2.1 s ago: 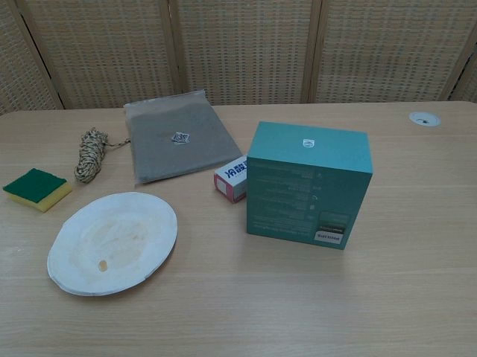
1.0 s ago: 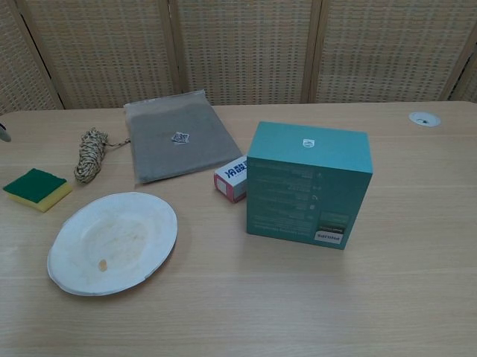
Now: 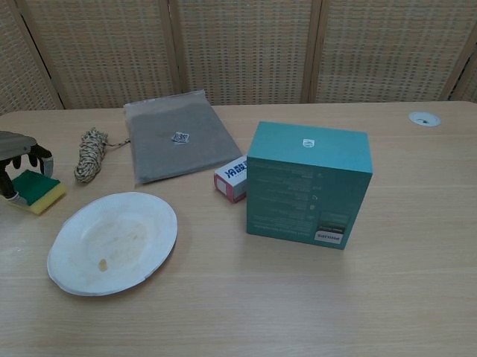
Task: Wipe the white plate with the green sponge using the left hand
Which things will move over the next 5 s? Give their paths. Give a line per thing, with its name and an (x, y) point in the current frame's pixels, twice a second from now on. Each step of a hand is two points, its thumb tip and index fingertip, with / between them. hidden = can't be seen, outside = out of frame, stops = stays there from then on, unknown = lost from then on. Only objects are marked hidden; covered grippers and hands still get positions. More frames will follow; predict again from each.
green and yellow sponge: (34, 192) (51, 172) (85, 208) (98, 251) (99, 248) (101, 248) (107, 221) (112, 241) (119, 233) (123, 241) (121, 242)
white paper plate: (113, 243) (113, 243) (113, 243) (113, 243) (113, 243) (113, 243) (113, 243) (115, 243) (121, 242) stops
five-fingered robot hand: (26, 205)/(48, 176) (41, 186)/(64, 156) (65, 223)/(104, 191) (75, 267)/(121, 239) (78, 263)/(121, 239) (81, 264)/(123, 239) (88, 239)/(128, 214) (94, 258)/(133, 234) (101, 250)/(140, 224) (105, 257)/(144, 233) (103, 258)/(142, 235)

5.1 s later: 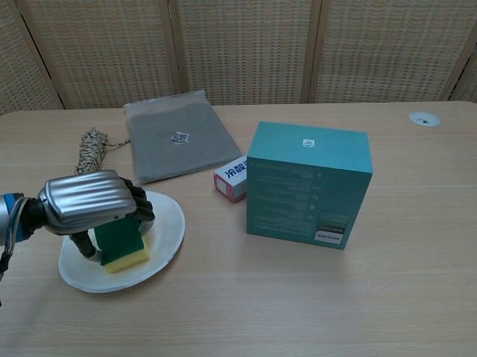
green and yellow sponge: (121, 242) (123, 224) (131, 234) (133, 225) (131, 223) (128, 225) (125, 238) (126, 239) (125, 244) (120, 236) (96, 179)
white paper plate: (122, 241) (122, 242) (123, 242) (123, 243) (124, 244) (126, 244) (126, 243) (130, 244) stops
five-fingered robot hand: (102, 258)/(142, 235) (106, 240)/(145, 218) (114, 250)/(152, 230) (116, 240)/(153, 221) (113, 238)/(152, 220) (109, 238)/(150, 223) (105, 249)/(148, 238) (107, 251)/(150, 241) (105, 256)/(148, 245) (100, 248)/(143, 236) (79, 193)/(117, 174)

